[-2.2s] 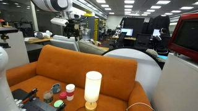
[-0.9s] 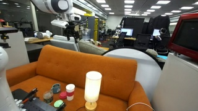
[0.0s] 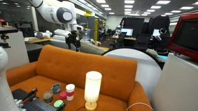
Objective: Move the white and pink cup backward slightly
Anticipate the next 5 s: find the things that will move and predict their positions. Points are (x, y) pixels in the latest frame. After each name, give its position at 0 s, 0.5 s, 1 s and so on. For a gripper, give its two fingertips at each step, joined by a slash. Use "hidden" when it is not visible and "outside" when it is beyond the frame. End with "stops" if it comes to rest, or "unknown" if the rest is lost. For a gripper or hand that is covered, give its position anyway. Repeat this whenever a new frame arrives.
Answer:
gripper: (78, 51)/(70, 49) (72, 58)/(65, 55) (71, 64)/(64, 61) (72, 66)/(64, 63) (71, 75)/(64, 72) (72, 77)/(65, 73) (71, 77)/(65, 74) (71, 80)/(64, 77) (71, 81)/(64, 78) (69, 82)/(63, 79) (68, 85)/(61, 82)

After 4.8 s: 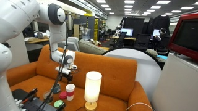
white and pink cup: (70, 92) (70, 92) (70, 92) (70, 92) (70, 92) (71, 92) (74, 92) (74, 93) (72, 95) (70, 96) (69, 97)
gripper: (68, 84)/(61, 81) (69, 86)/(62, 84) (71, 88)/(63, 85) (69, 90)/(64, 88) (68, 89)/(67, 89) (69, 88)/(68, 88) (73, 89)/(72, 88) (71, 90)/(70, 90) (69, 91)/(68, 91) (67, 92)/(66, 92) (65, 93)/(64, 94)

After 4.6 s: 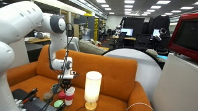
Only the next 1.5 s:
white and pink cup: (69, 96) (68, 97) (67, 98) (67, 99)
gripper: (67, 92)/(66, 92) (65, 94)/(64, 94) (66, 94)/(62, 94) (69, 91)/(60, 91)

